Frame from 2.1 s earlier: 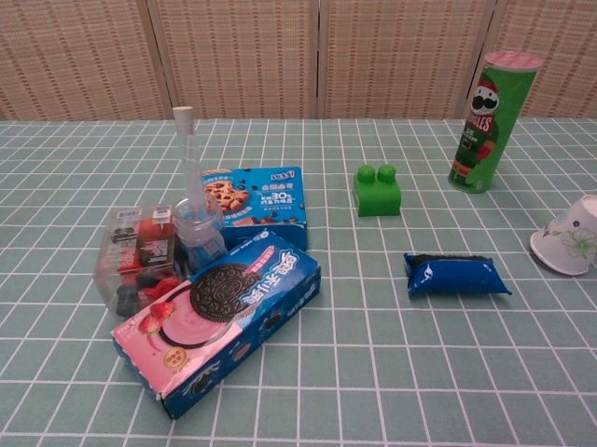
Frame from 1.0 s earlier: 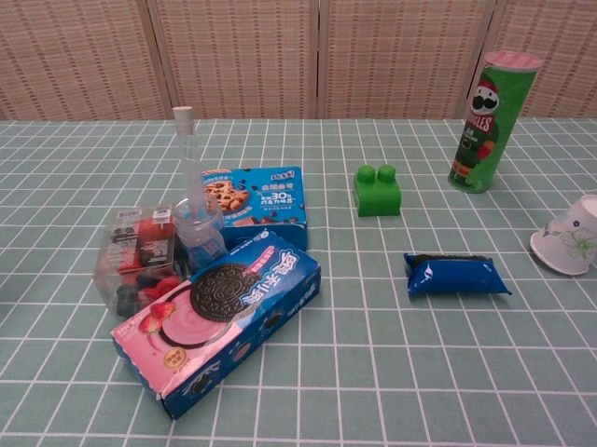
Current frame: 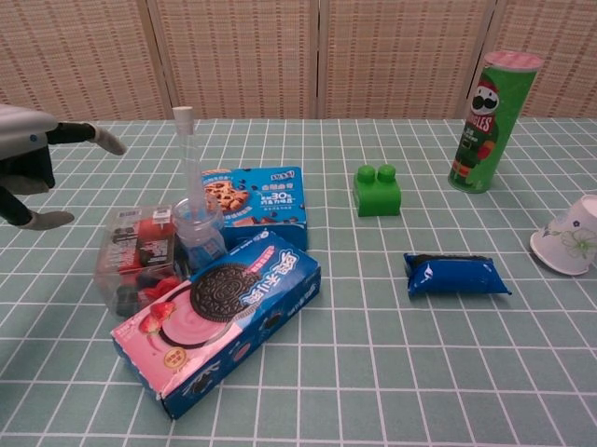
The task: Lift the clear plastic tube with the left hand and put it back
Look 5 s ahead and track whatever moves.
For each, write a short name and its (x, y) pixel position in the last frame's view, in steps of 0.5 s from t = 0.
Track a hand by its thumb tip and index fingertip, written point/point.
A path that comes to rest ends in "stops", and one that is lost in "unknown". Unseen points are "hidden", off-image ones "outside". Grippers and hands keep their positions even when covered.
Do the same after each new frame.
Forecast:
clear plastic tube with white stopper: (192, 183) (192, 183) (206, 184) stops
left robot hand: (72, 217)/(124, 152) (123, 213)/(176, 148) (148, 216)/(201, 153) (152, 213)/(204, 149) (161, 206)/(200, 138) (178, 194)/(197, 145) (193, 195)/(202, 158) (201, 193)/(203, 163) (210, 191)/(206, 166) (222, 193)/(212, 169) (226, 189)/(214, 170)

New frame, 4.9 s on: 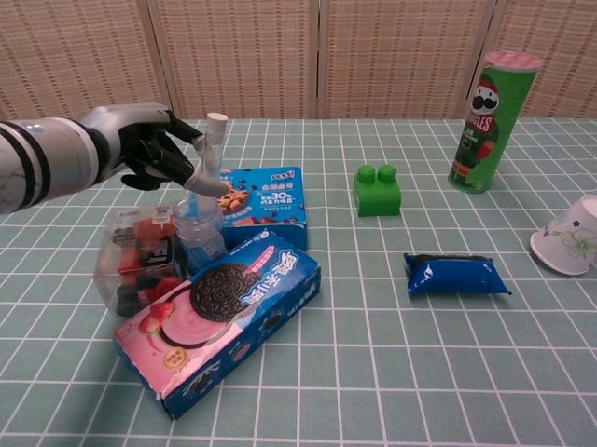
clear plastic tube with white stopper: (209, 186) (205, 183) (191, 141) (133, 82) (38, 40) (64, 79) (9, 67) (14, 84) (14, 90) (15, 94) (5, 94)
left robot hand: (227, 190)/(215, 170) (222, 186)/(211, 167) (209, 149)/(197, 128) (150, 75)/(134, 55) (60, 49)/(42, 22) (74, 64)/(57, 41) (28, 62)/(9, 38) (30, 73)/(11, 51) (30, 85)/(12, 64) (33, 90)/(14, 69) (24, 92)/(5, 70)

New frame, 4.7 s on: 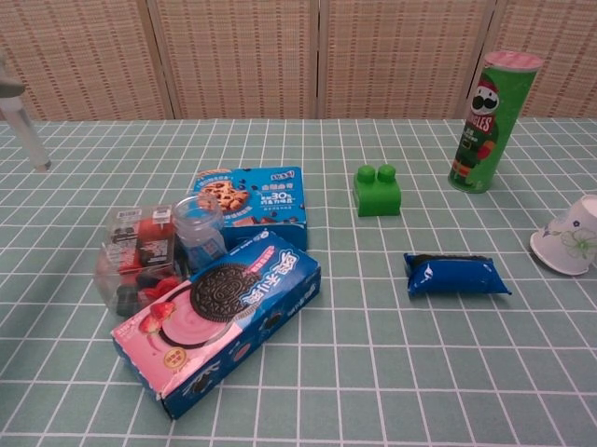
clear plastic tube with white stopper: (5, 90) (6, 97) (13, 103) (77, 94) (145, 86) (168, 106) (162, 117) (174, 147) (186, 170) (187, 184) (183, 189)
left robot hand: (23, 88)/(4, 66) (25, 94)/(5, 72) (32, 101)/(12, 80) (94, 87)/(76, 65) (160, 72)/(144, 50) (185, 100)/(170, 79) (180, 115)/(165, 95) (191, 143)/(178, 121) (203, 171)/(190, 152) (203, 186)/(192, 168) (196, 199)/(194, 161)

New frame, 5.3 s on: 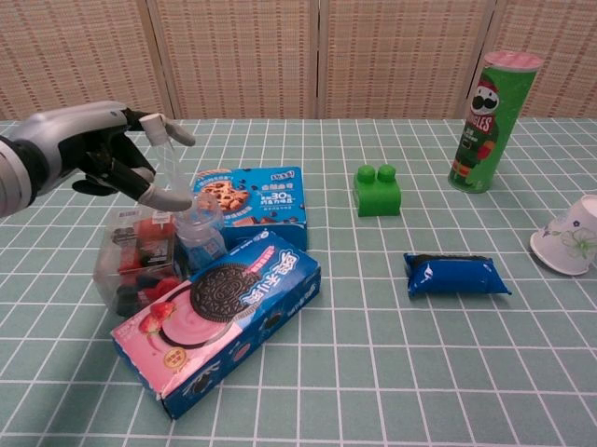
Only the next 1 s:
left robot hand: (190, 203)/(193, 143) (71, 180)/(75, 95) outside

